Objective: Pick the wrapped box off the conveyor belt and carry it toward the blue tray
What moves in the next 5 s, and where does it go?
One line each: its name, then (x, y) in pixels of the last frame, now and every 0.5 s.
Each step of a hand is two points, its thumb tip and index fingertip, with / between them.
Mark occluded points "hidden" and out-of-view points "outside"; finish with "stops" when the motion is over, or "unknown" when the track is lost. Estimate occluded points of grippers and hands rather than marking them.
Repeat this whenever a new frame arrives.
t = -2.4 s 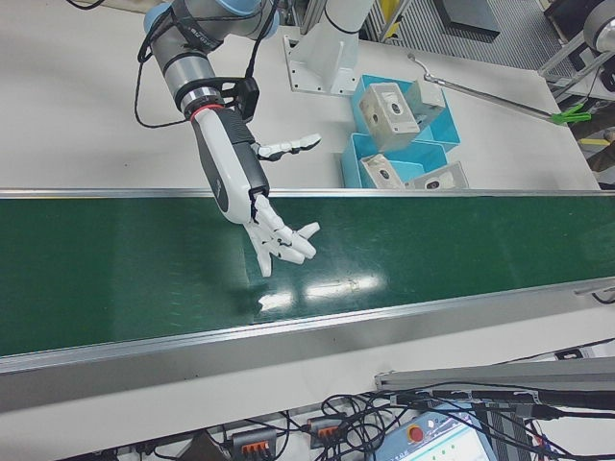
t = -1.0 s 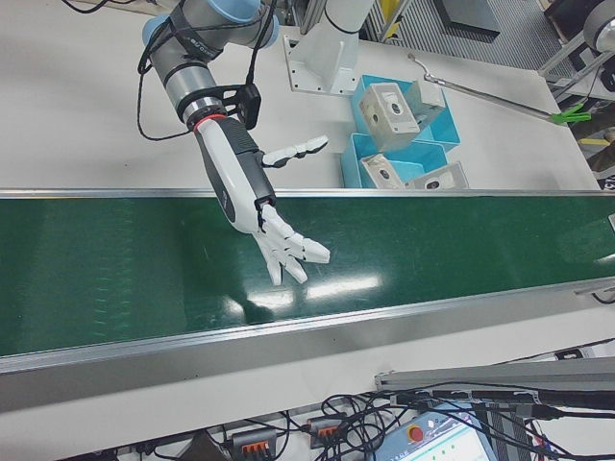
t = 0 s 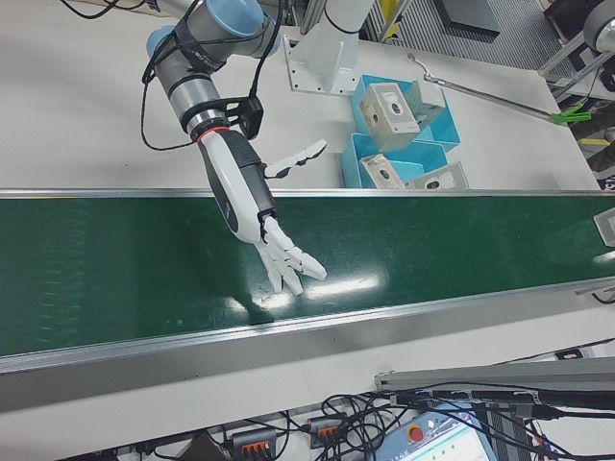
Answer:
wrapped grey box: (611, 227) (609, 225) (608, 224) (606, 222) (600, 221) (593, 220) (585, 220) (577, 221) (566, 221) (553, 221) (542, 222)
white robot hand: (325, 142)/(325, 276) (313, 137)/(315, 279) (315, 134)/(317, 280) (290, 134)/(287, 289) (279, 128)/(274, 288) (271, 120)/(265, 284) (261, 115)/(258, 283) (251, 109)/(250, 281) (278, 121)/(276, 275) (329, 140)/(326, 266) (363, 144)/(370, 257)

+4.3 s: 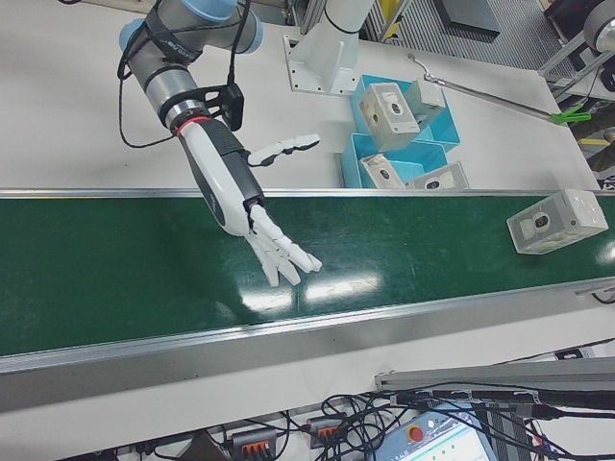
wrapped grey box: (557, 221) (546, 221) (534, 222) (523, 222) (511, 223) (499, 223) (486, 224) (474, 225) (460, 225) (448, 223) (436, 221)
white robot hand: (318, 138)/(311, 269) (351, 143)/(355, 260) (385, 147)/(399, 251) (387, 146)/(401, 249) (388, 145)/(401, 248) (393, 144)/(407, 249) (401, 145)/(418, 250) (410, 146)/(428, 252) (411, 151)/(429, 254) (414, 168)/(436, 260) (416, 185)/(444, 266)

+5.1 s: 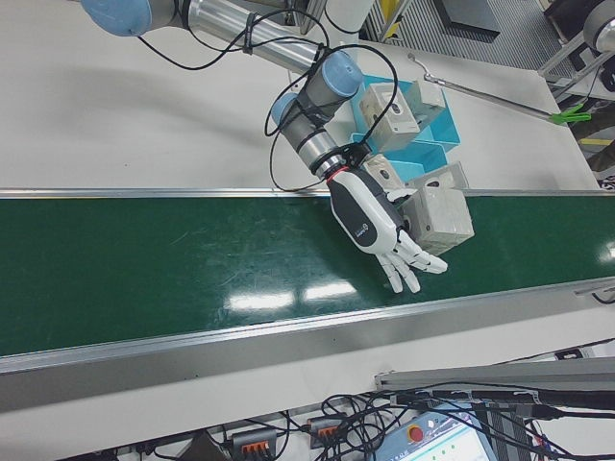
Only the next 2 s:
wrapped grey box: (432, 220) (435, 207) (439, 178) (445, 143) (448, 122)
white robot hand: (417, 190)/(446, 268) (412, 185)/(443, 239) (419, 152)/(450, 210) (429, 113)/(459, 181) (435, 88)/(465, 163)

